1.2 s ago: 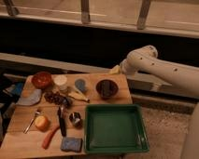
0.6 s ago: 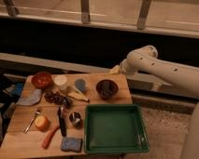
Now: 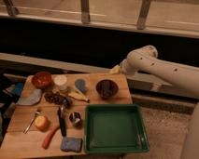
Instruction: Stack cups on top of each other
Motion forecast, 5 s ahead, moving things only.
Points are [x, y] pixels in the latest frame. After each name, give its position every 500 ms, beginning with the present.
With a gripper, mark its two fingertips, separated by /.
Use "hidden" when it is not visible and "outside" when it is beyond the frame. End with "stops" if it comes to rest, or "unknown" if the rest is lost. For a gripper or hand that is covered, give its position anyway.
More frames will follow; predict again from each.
robot's right gripper: [113, 73]/[132, 75] [113, 73]/[132, 75] [113, 73]/[132, 75] [103, 72]/[121, 73] [85, 74]/[103, 73] [86, 75]/[103, 73] [78, 78]/[95, 77] [74, 83]/[90, 82] [77, 82]/[93, 82] [79, 82]/[94, 84] [82, 83]/[88, 84]

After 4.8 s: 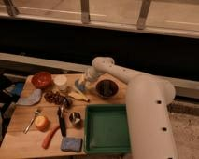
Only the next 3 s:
blue cup: [81, 86] [79, 84] [75, 74] [65, 65] [60, 69] [60, 74] [60, 75]
robot's right gripper: [81, 83]/[91, 84] [85, 82]/[86, 82] [83, 74]/[84, 74] [74, 65]/[75, 65] [69, 68]/[70, 68] [66, 73]/[71, 72] [62, 74]/[75, 72]

